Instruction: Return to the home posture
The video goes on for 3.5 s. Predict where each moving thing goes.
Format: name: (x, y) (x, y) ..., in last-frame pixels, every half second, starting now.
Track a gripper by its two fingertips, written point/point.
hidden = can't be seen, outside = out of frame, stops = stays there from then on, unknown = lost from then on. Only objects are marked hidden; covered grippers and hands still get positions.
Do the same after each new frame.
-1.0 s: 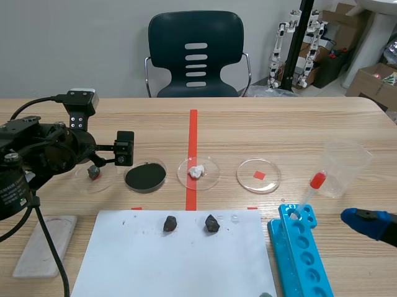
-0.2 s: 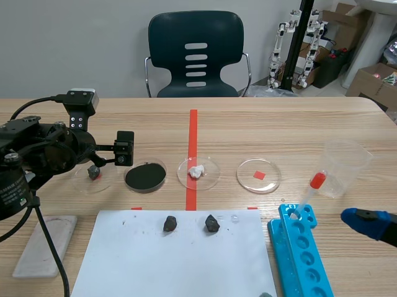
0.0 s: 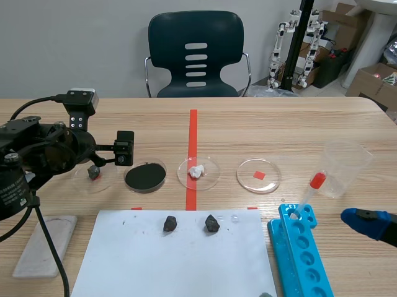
robot's left gripper: (82, 147)/(126, 147) (92, 142)/(135, 155) (96, 159)/(146, 202) (61, 164)/(122, 222) (62, 168)/(123, 229) stops

